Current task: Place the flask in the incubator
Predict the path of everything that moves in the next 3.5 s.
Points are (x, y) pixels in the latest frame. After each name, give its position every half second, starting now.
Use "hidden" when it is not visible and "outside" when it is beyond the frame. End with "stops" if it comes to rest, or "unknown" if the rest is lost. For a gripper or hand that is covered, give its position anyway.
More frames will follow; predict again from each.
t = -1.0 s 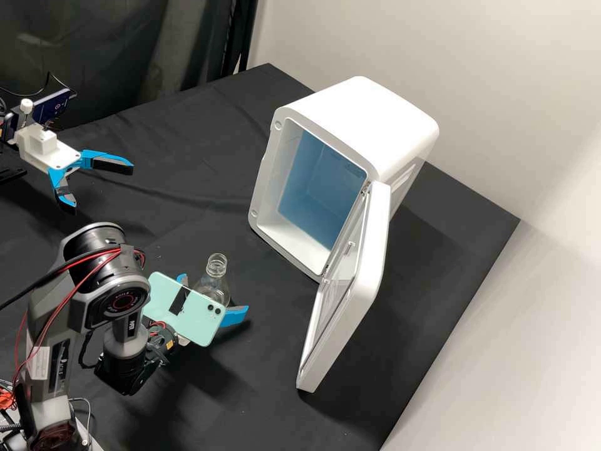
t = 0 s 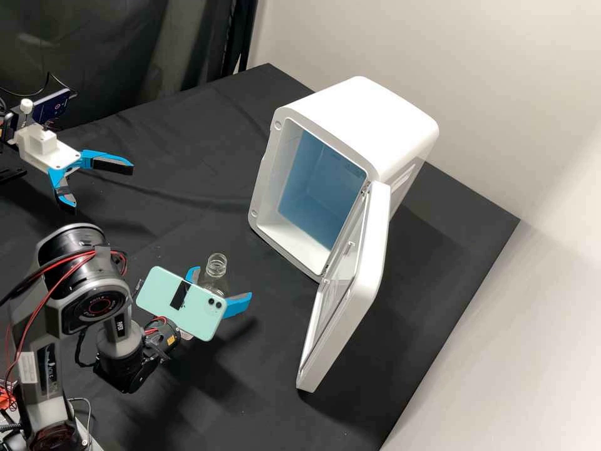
clear glass flask: (212, 286) (219, 288) (224, 290) stops
robot's right gripper: (224, 302) (227, 302) (227, 302) (226, 302) (235, 300) stops

